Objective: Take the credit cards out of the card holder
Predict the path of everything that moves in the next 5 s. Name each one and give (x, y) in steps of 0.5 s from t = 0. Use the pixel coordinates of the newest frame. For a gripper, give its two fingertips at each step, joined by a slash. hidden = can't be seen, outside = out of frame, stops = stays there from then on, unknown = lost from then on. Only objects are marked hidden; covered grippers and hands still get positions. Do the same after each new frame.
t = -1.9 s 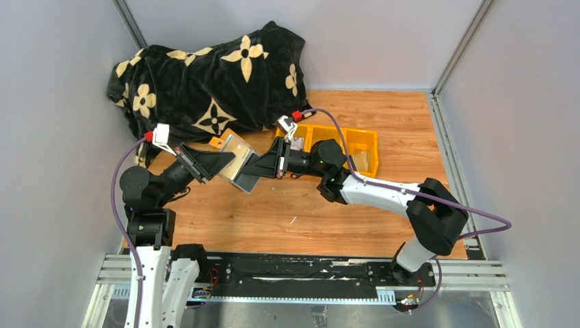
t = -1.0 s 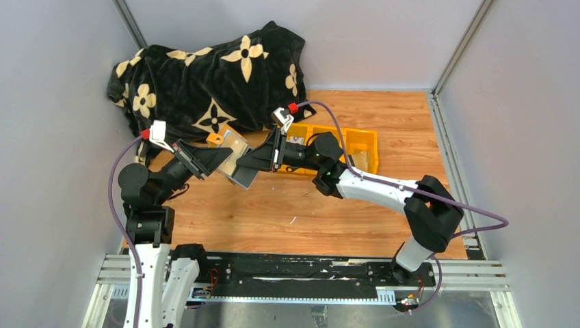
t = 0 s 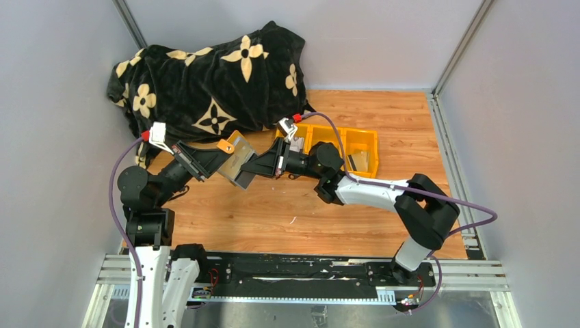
orange card holder: (237, 160) (238, 159) (239, 158) (239, 157) (239, 157) (242, 161) (246, 168) (249, 174) stops
gold credit card: (236, 161) (236, 160) (237, 159) (237, 159) (237, 159) (238, 162) (242, 169) (244, 174) stops
robot's left gripper: (231, 150)/(232, 150) (231, 149)/(231, 149) (229, 146)/(229, 146) (230, 147)/(230, 147) (229, 146)/(229, 146) (230, 147)/(230, 147) (236, 157)/(236, 157) (238, 160)/(238, 160) (236, 160)/(239, 160) (237, 165)/(240, 165) (239, 164)/(239, 164)
robot's right gripper: (241, 166)/(241, 166) (243, 165)/(243, 165) (242, 162)/(242, 162) (246, 164)/(246, 164) (245, 166)/(245, 166) (259, 152)/(256, 155) (268, 139)/(268, 127) (254, 163)/(253, 158) (254, 168)/(254, 168) (249, 163)/(249, 163) (246, 160)/(246, 159)

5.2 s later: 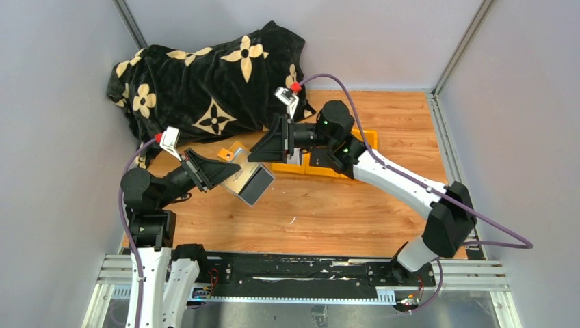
orange card holder: (246, 174) (245, 171) (244, 169) (240, 163) (237, 157) (238, 161) (240, 168) (240, 170) (236, 170) (235, 167) (232, 164)
gold credit card: (242, 175) (240, 171) (239, 168) (237, 163) (235, 159) (235, 162) (236, 168) (236, 170) (235, 170) (234, 167) (232, 164)
robot's left gripper: (239, 164)/(239, 164) (238, 161)/(239, 161) (237, 158)/(237, 158) (235, 155)/(235, 155) (231, 149)/(231, 149) (232, 151)/(232, 151) (234, 155)/(235, 155) (234, 156)/(235, 155) (233, 155)/(233, 155) (231, 152)/(231, 151) (230, 151)/(230, 150)
robot's right gripper: (248, 157)/(248, 152) (260, 158)/(260, 153) (253, 170)/(254, 167) (246, 164)/(246, 162) (240, 155)/(240, 156) (241, 162)/(241, 162) (245, 168)/(245, 168) (245, 171)/(245, 171) (244, 176)/(244, 176) (244, 178)/(243, 178) (238, 175)/(237, 175)

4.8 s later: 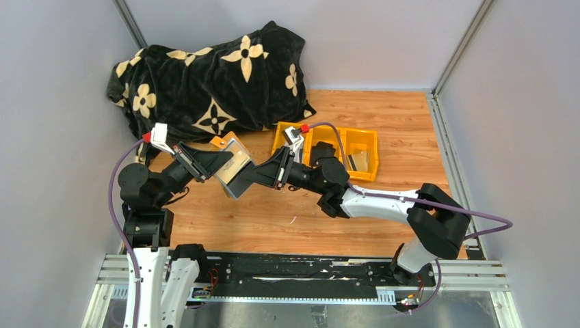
robot's right gripper: (241, 174)/(240, 174) (233, 171)/(232, 172) (230, 166)/(229, 167) (232, 167)/(232, 167) (238, 169)/(238, 169) (243, 172)/(243, 172) (244, 171)/(242, 172) (244, 164)/(243, 165) (238, 161)/(238, 161) (242, 162)/(242, 162) (245, 164)/(245, 164)

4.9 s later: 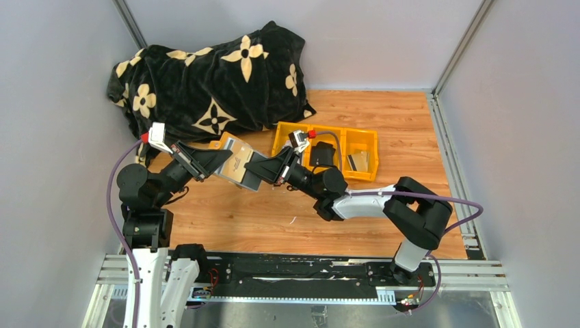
orange card holder: (238, 161) (237, 161) (236, 160) (235, 160) (225, 157) (219, 156) (231, 159) (242, 168) (245, 178) (244, 174) (245, 163)
gold credit card: (238, 164) (241, 165) (244, 165) (248, 166) (291, 169) (334, 187) (340, 207) stops
robot's left gripper: (229, 149)/(230, 149) (230, 150)/(230, 150) (229, 149)/(230, 149) (228, 147)/(228, 147) (216, 141)/(216, 141) (214, 145)/(215, 145) (222, 144)/(223, 144) (237, 156)/(238, 156) (241, 167)/(241, 167) (235, 160)/(243, 172) (236, 160)/(238, 164)
robot's right gripper: (245, 164)/(245, 164) (246, 167)/(246, 167) (250, 169)/(250, 169) (252, 168)/(252, 168) (279, 154)/(279, 154) (309, 136)/(309, 136) (301, 156)/(311, 151) (260, 167)/(259, 147) (245, 177)/(243, 170) (244, 167)/(244, 167) (250, 147)/(250, 147)

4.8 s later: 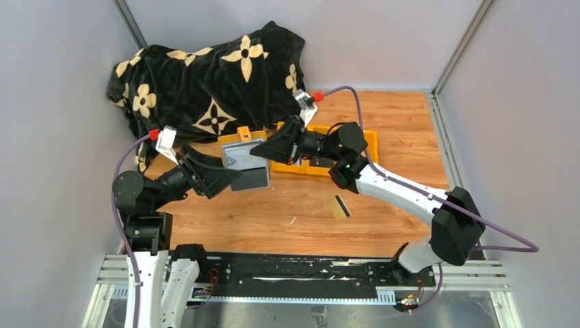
orange card holder: (245, 161) (246, 165) (245, 175) (244, 178) (241, 178) (235, 162) (240, 153) (241, 149) (238, 149) (241, 155) (247, 176)
robot's left gripper: (236, 161)/(241, 170) (238, 163)/(238, 163) (239, 174)/(240, 174) (239, 177)/(241, 180) (236, 164)/(245, 174) (235, 161)/(241, 171) (234, 159)/(238, 165) (232, 157)/(235, 159) (233, 156)/(234, 157) (230, 157)/(234, 159) (236, 179)/(240, 183)
robot's right gripper: (250, 149)/(250, 149) (248, 158)/(247, 154) (250, 174)/(248, 162) (249, 171)/(249, 171) (248, 173)/(248, 173) (246, 157)/(246, 157) (254, 149)/(254, 149) (257, 142)/(257, 142) (253, 148)/(253, 147) (273, 133)/(282, 123) (256, 166)/(258, 146)

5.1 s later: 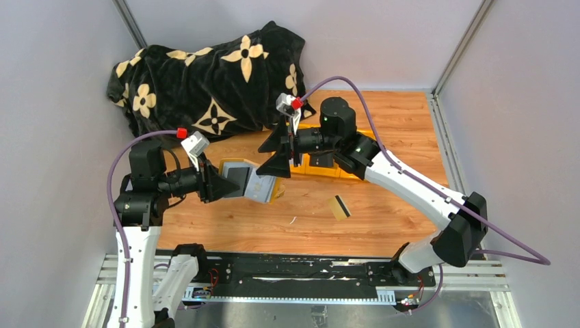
orange card holder: (248, 180) (246, 182) (245, 182) (247, 178) (248, 175) (248, 171) (246, 168) (244, 166) (238, 162) stops
robot's left gripper: (237, 180)/(240, 184) (234, 181)/(238, 186) (236, 181)/(245, 197) (238, 182)/(242, 190) (239, 172)/(242, 176) (238, 168)/(241, 170) (237, 165)/(240, 167) (236, 162)/(239, 164) (234, 157)/(237, 159) stops
robot's right gripper: (257, 171)/(258, 151) (251, 185)/(250, 176) (250, 182)/(250, 182) (253, 181)/(253, 181) (255, 181)/(254, 173) (274, 154)/(274, 146) (255, 169)/(255, 165) (245, 173)/(244, 170) (242, 169)/(240, 168) (242, 163)/(240, 162) (244, 161)/(242, 160)

